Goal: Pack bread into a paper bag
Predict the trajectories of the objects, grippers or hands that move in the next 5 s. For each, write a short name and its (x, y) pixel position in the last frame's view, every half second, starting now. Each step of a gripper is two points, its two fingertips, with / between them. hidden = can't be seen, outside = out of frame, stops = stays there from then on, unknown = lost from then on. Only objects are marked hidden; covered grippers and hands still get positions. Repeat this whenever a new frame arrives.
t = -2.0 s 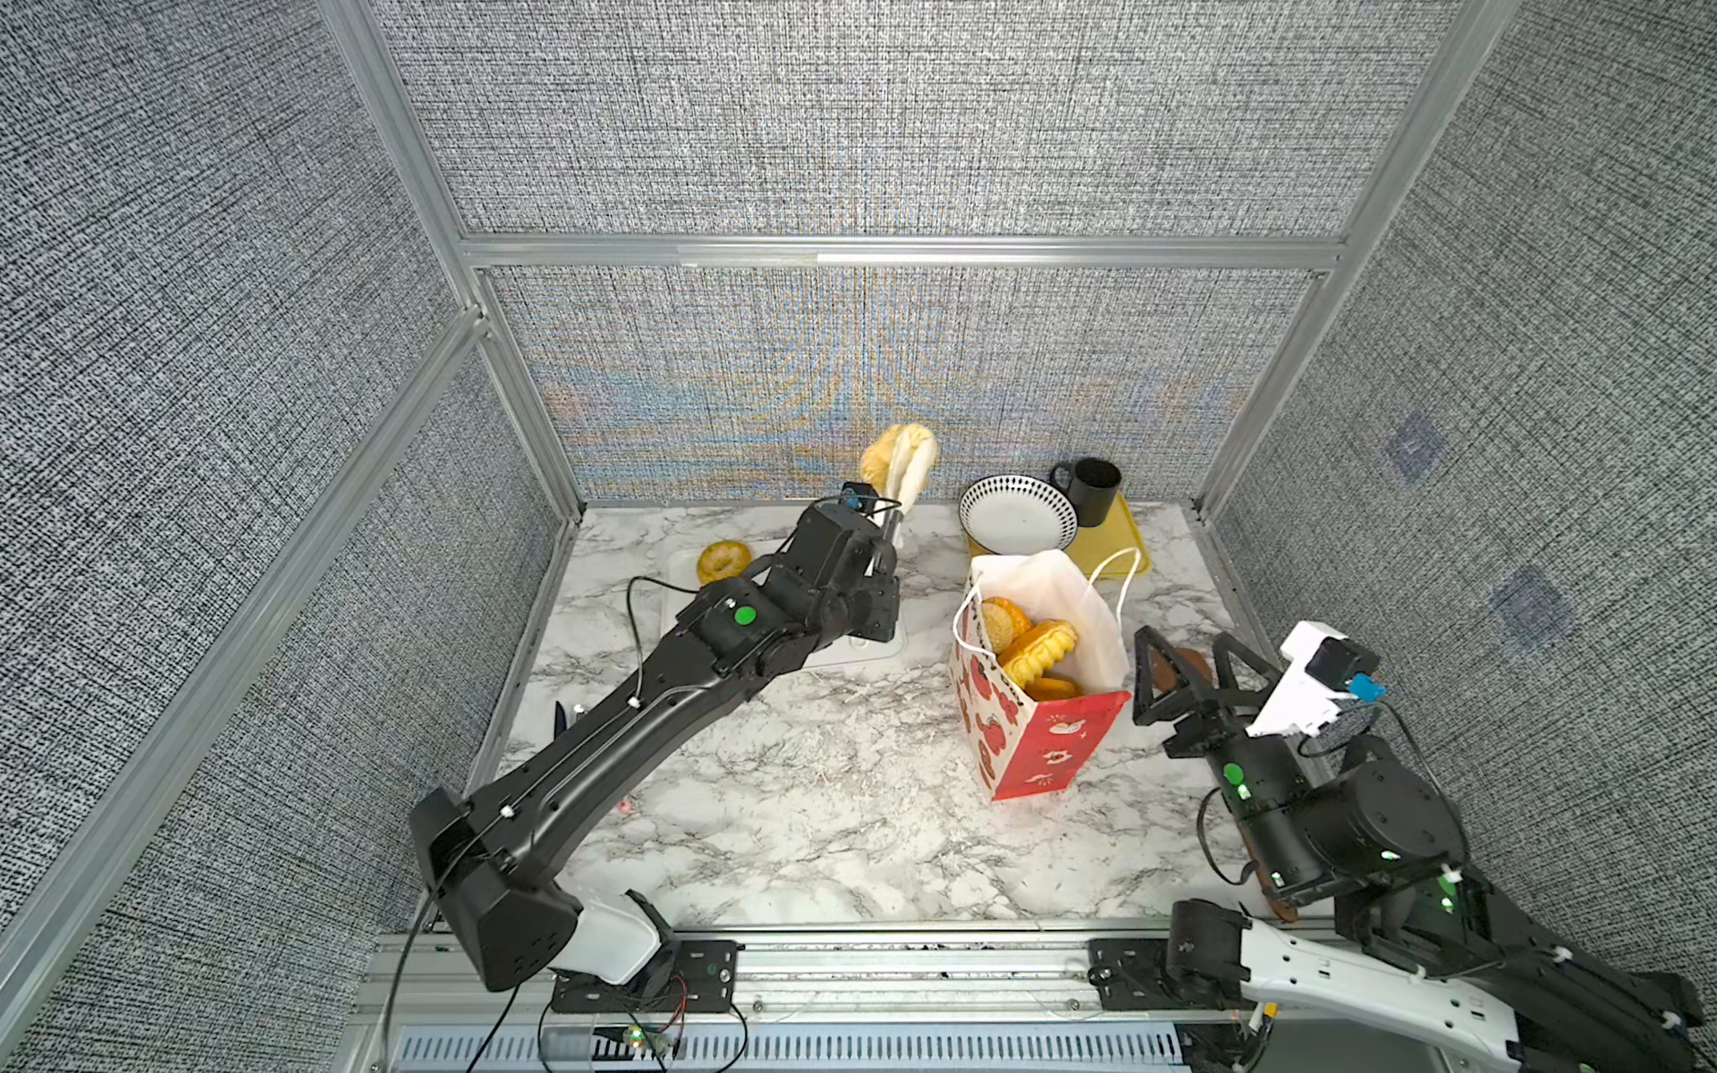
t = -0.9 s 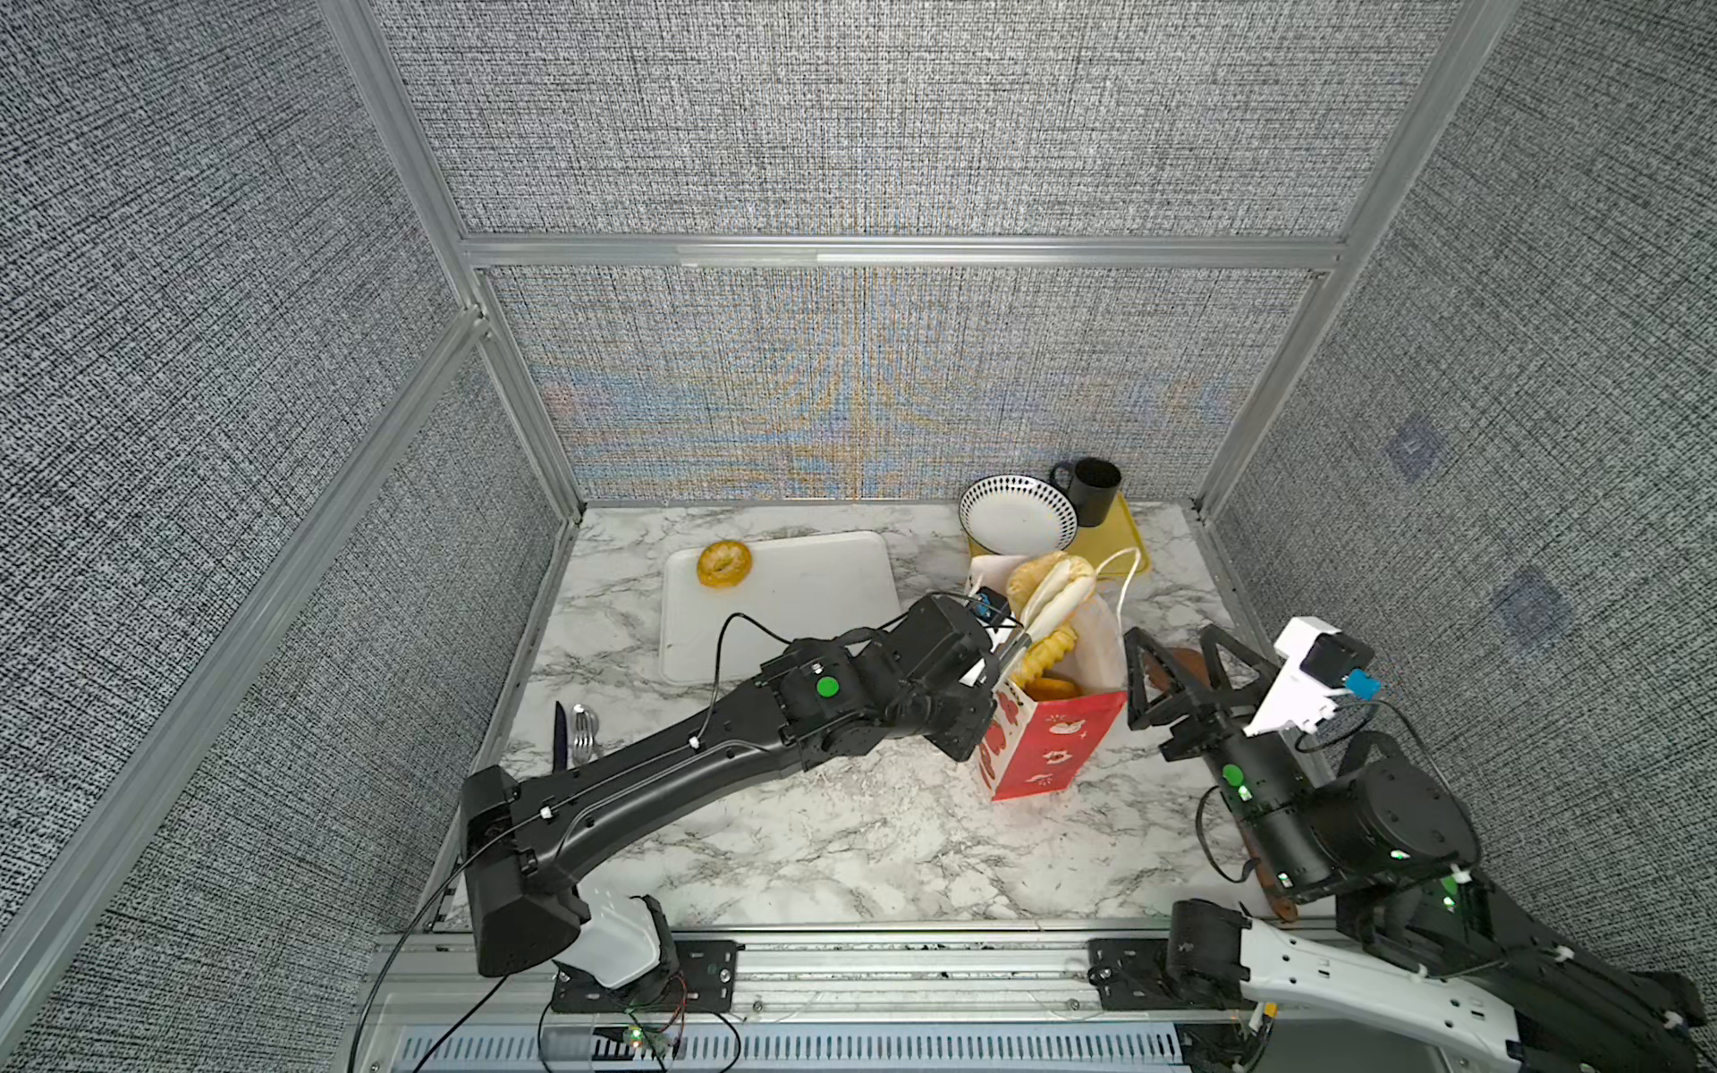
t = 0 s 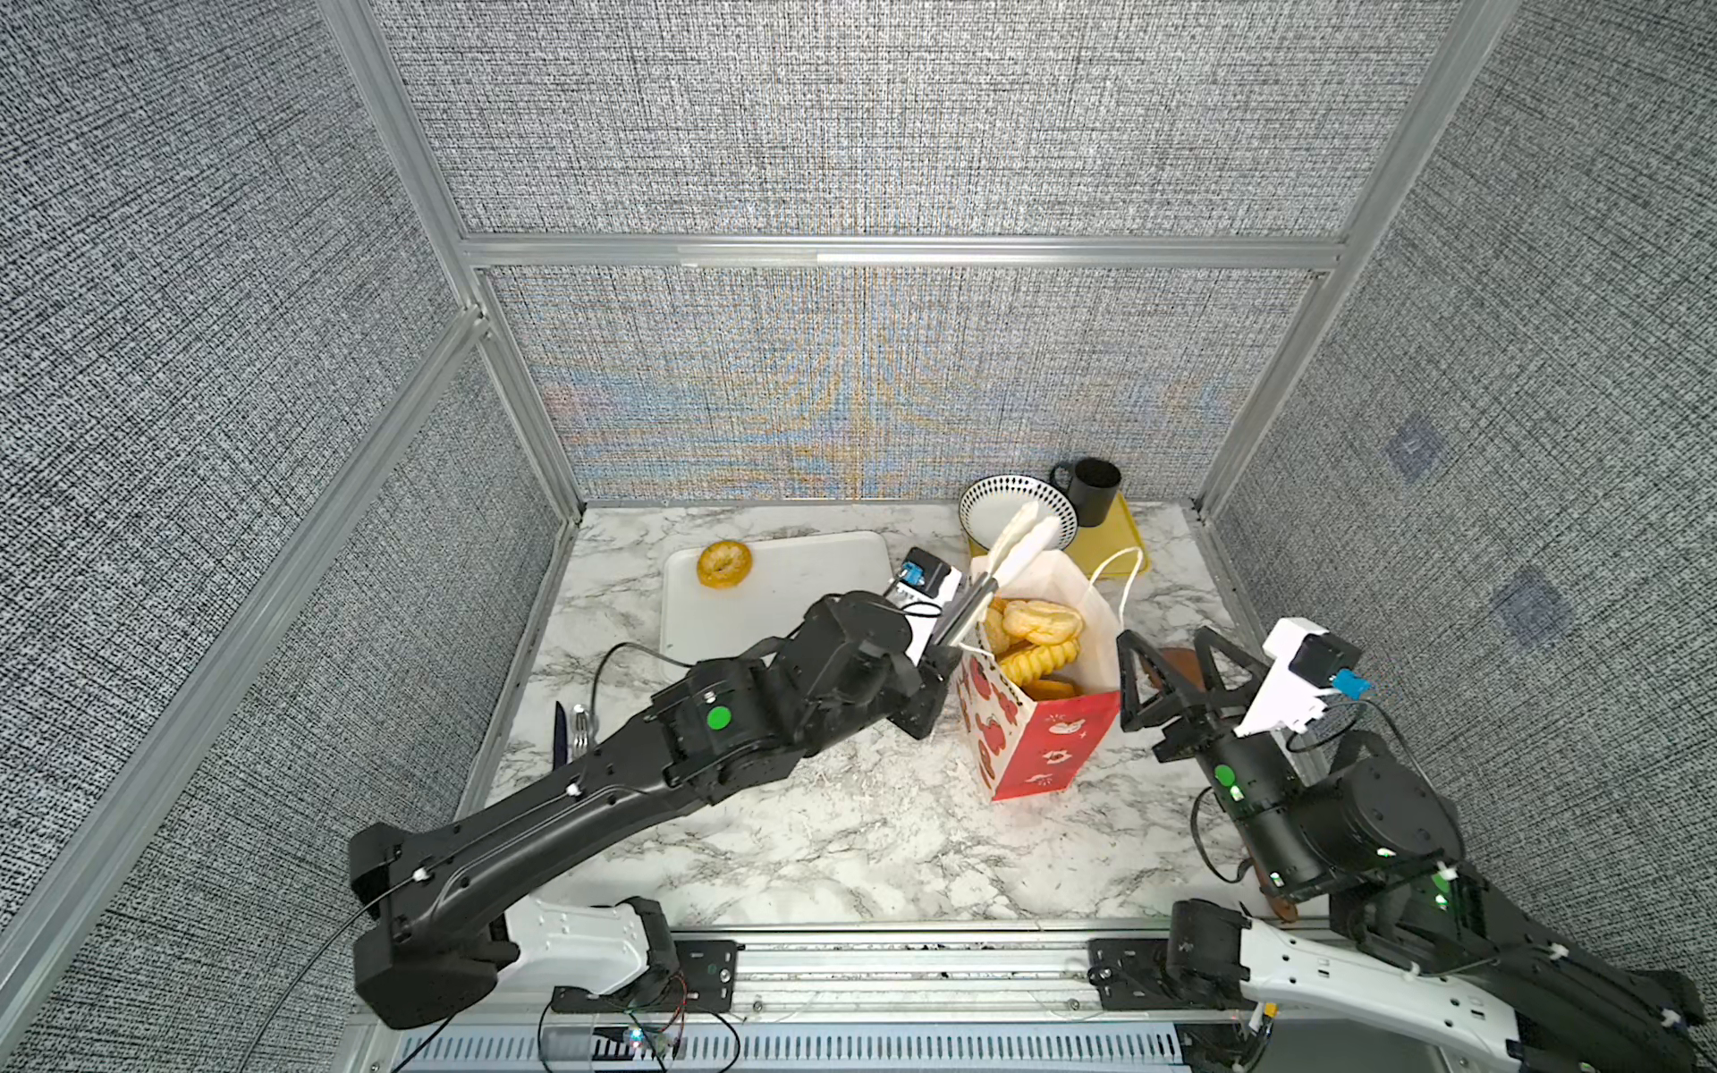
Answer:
white-tipped metal tongs: (985, 577) (783, 512) hidden hidden hidden hidden hidden (731, 584) (731, 571) (780, 531) (937, 542)
golden ring-shaped bagel: (722, 563) (722, 563) hidden (722, 563) (708, 565) (700, 566) (700, 566) (698, 567) (693, 555) (762, 495) (977, 474)
robot's left gripper: (937, 641)/(958, 654) (771, 582)/(792, 582) (739, 611)/(756, 608) (741, 616)/(761, 614) (735, 624)/(746, 623) (742, 611)/(758, 610) (726, 616)/(746, 618) (724, 620)/(744, 623) (708, 629)/(726, 630) (756, 573)/(777, 573) (895, 578)/(915, 585)
robot's right gripper: (1121, 635)/(1193, 631) (1098, 639)/(1172, 632) stops

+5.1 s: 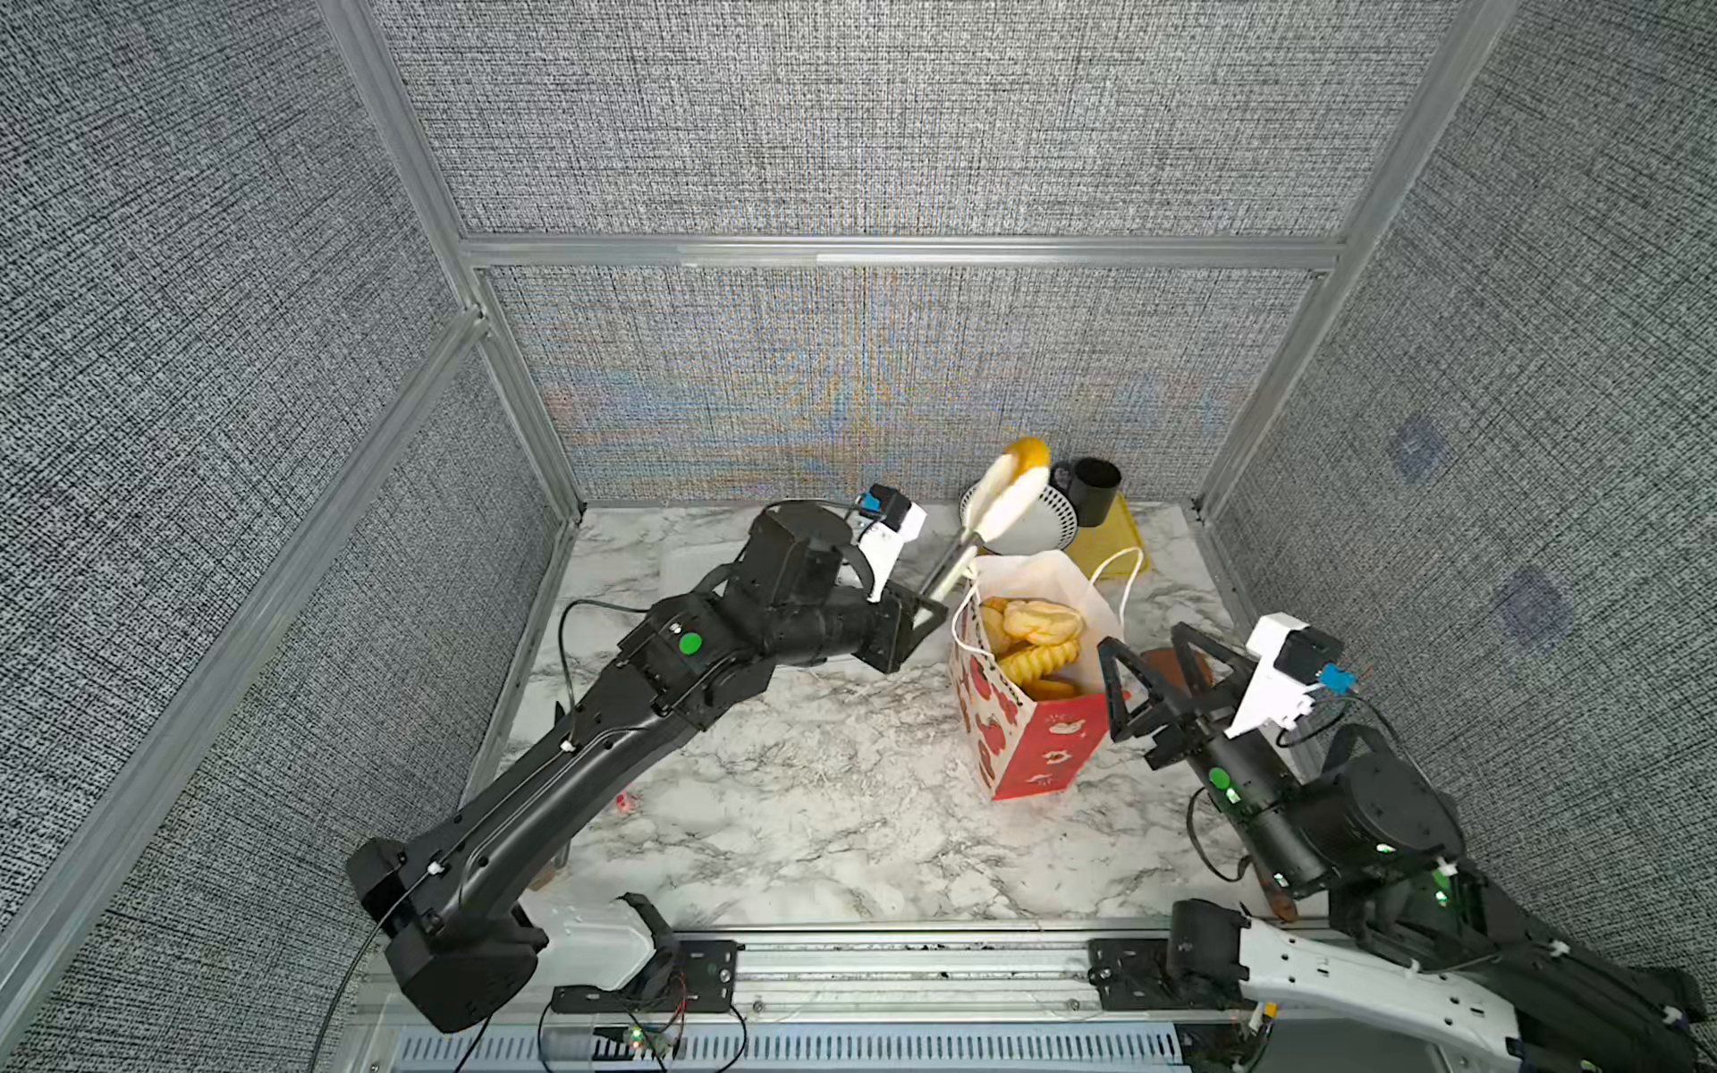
white-tipped metal tongs: (969, 545) (1012, 617) (1001, 605) (974, 593) (810, 539) (641, 583) (608, 607) (618, 599) (649, 599) (671, 593) (696, 591)
golden ring-shaped bagel: (1020, 469) (1060, 567) (1048, 560) (1056, 577) stops
robot's left gripper: (925, 603)/(944, 612) (964, 676)/(983, 687) (954, 650)/(976, 661) (946, 653)/(974, 670) (769, 605)/(801, 612) (635, 645)/(663, 640) (609, 657)/(635, 648) (611, 658)/(636, 650) (633, 650)/(671, 644) (647, 640)/(676, 637) (677, 620)/(710, 623)
robot's right gripper: (1102, 642)/(1170, 628) (1112, 640)/(1180, 627) (1106, 644)/(1174, 631) (1094, 643)/(1164, 630) (1027, 657)/(1107, 642) (920, 701)/(989, 666) (926, 701)/(992, 652) (1014, 638)/(1093, 592) (1054, 626)/(1139, 595) stops

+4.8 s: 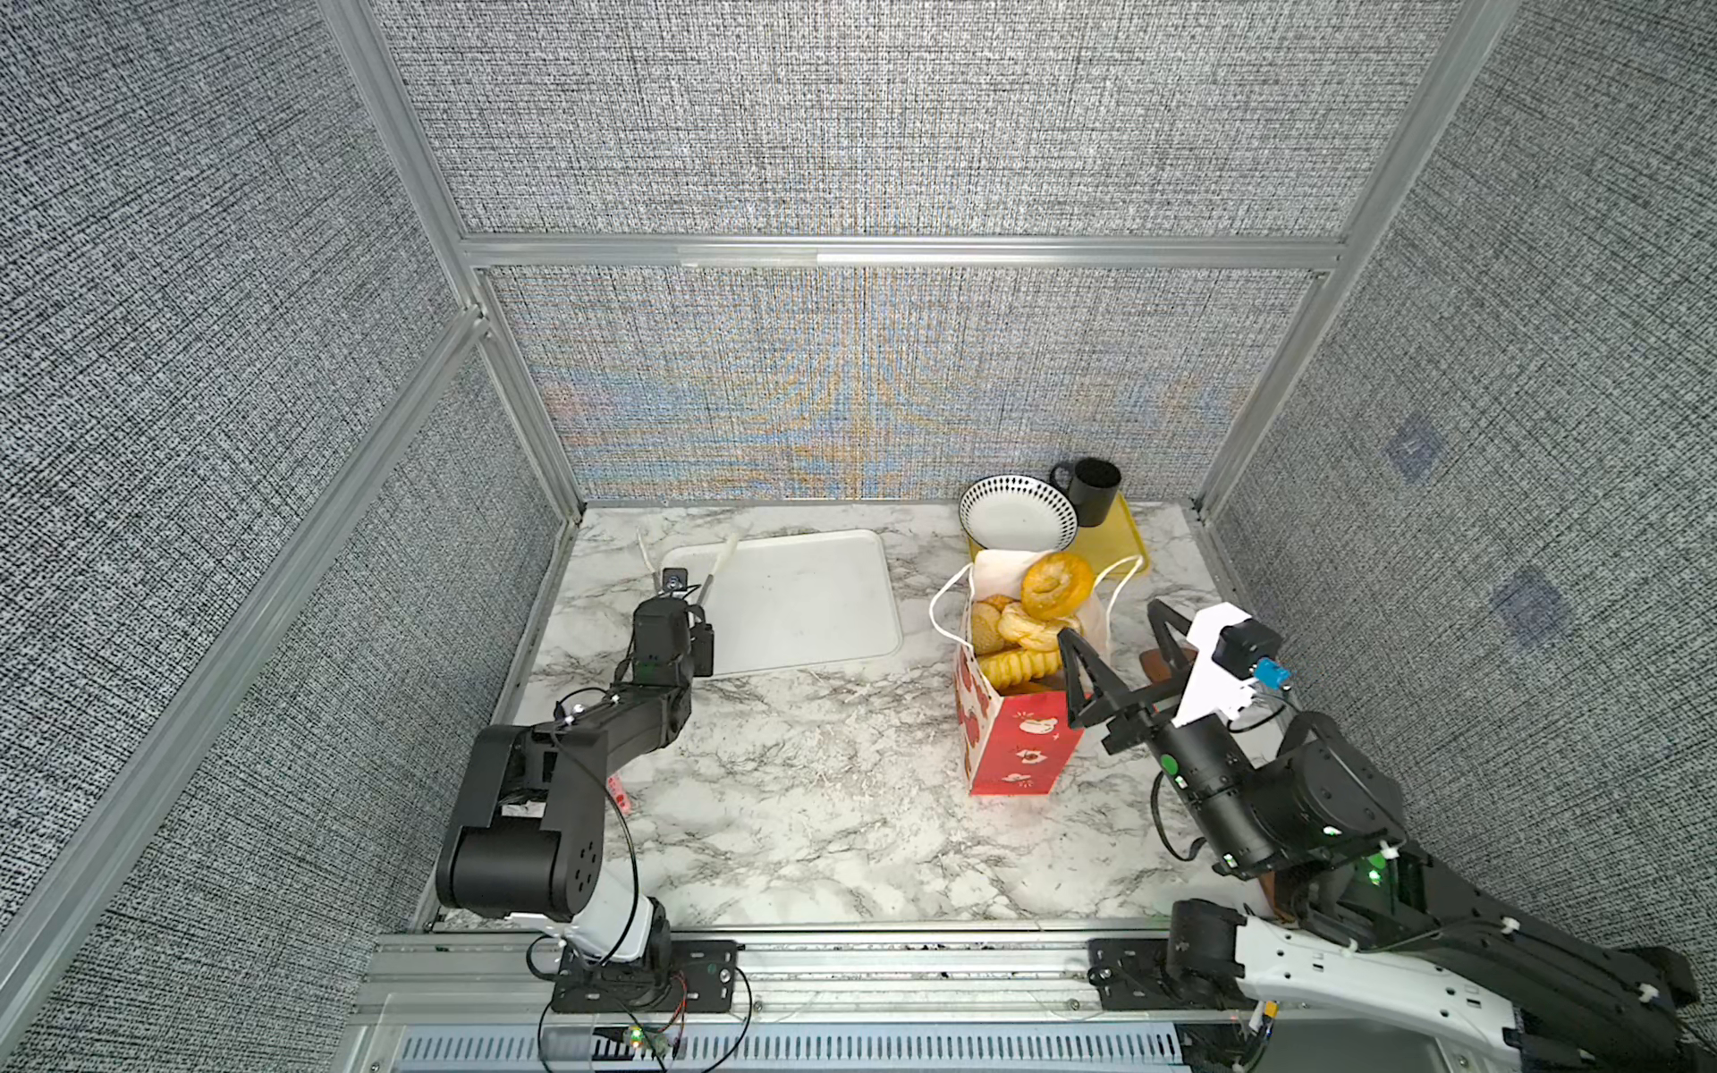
white-tipped metal tongs: (684, 587) (714, 596) stops
robot's left gripper: (664, 626)/(698, 627) (688, 620)/(721, 625) (687, 620)/(731, 628) (635, 641)/(684, 637) (621, 648)/(688, 639) stops
robot's right gripper: (1060, 632)/(1145, 606) (1069, 629)/(1151, 604) (1074, 632)/(1156, 607) (1114, 630)/(1194, 612) (1143, 623)/(1235, 631) (1225, 608)/(1319, 655) (1154, 652)/(1226, 681) (1104, 643)/(1174, 651) stops

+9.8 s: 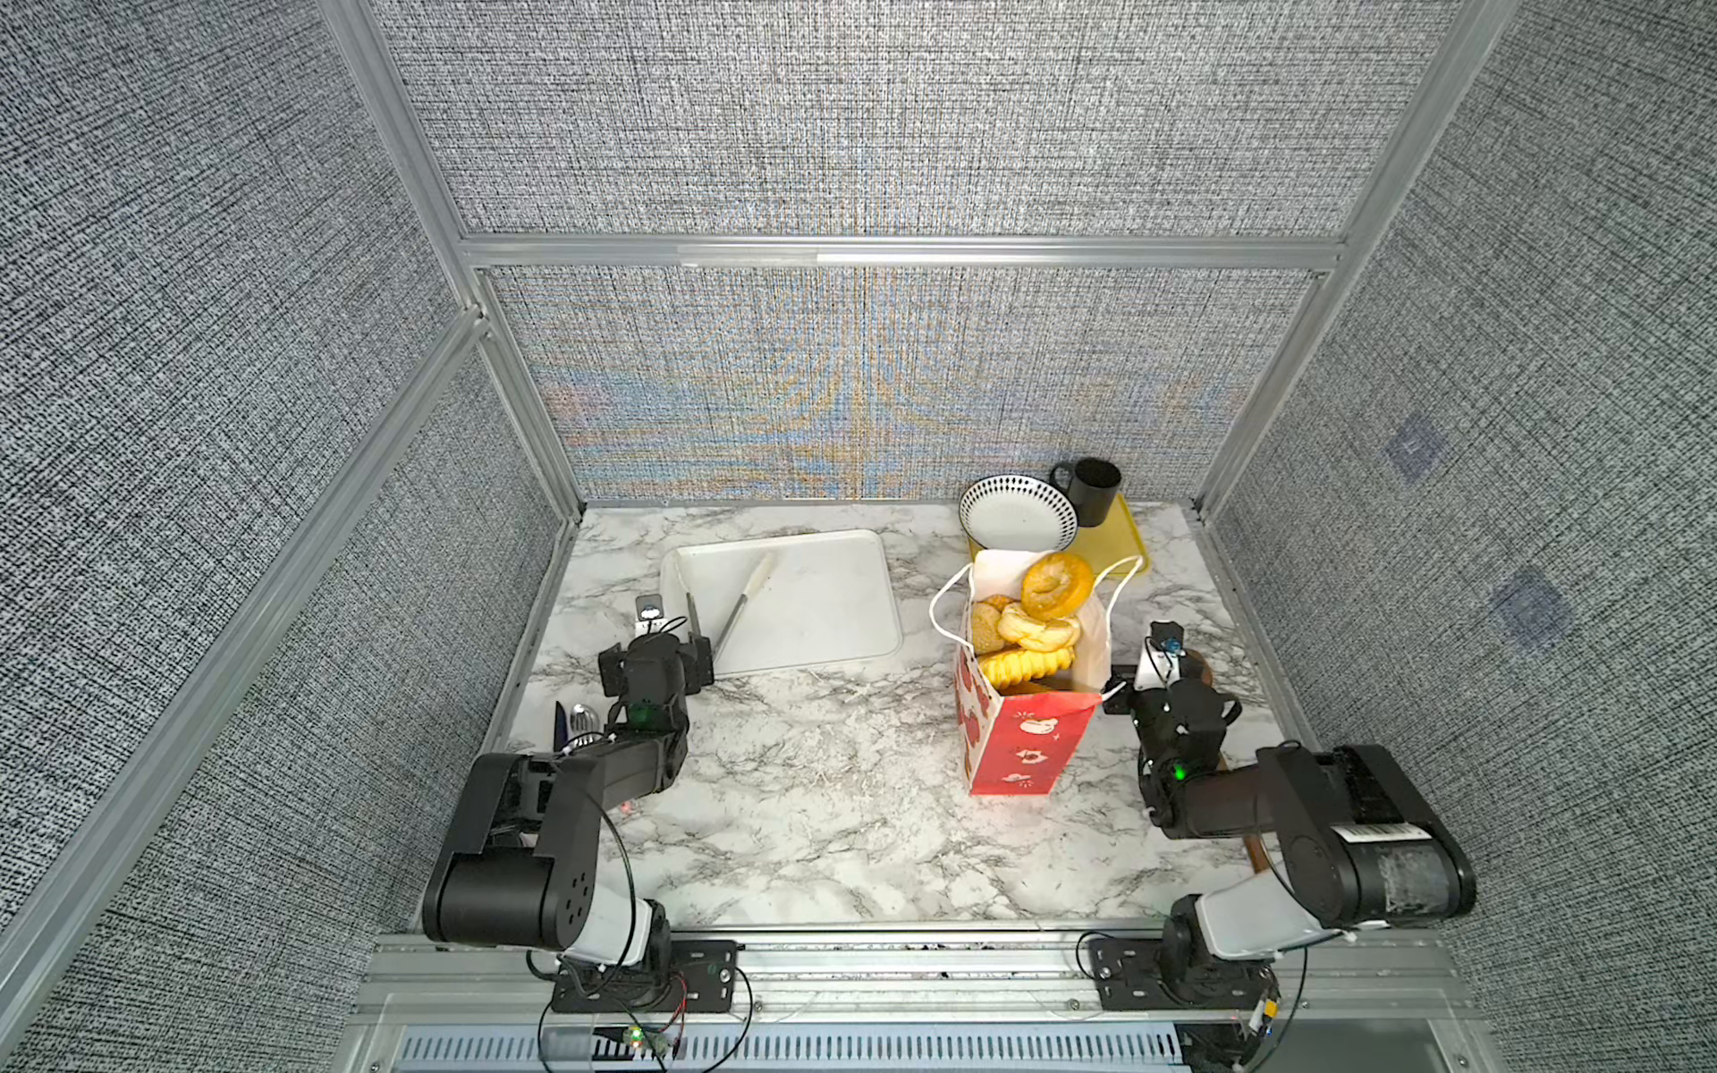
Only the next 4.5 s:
robot's left gripper: (621, 647)/(688, 638) (621, 647)/(688, 638) (621, 647)/(688, 638) (621, 647)/(688, 638) (621, 646)/(689, 637) (636, 672)/(703, 669) (653, 638)/(719, 641) (654, 641)/(719, 643) (654, 641)/(719, 643) (651, 660)/(717, 662)

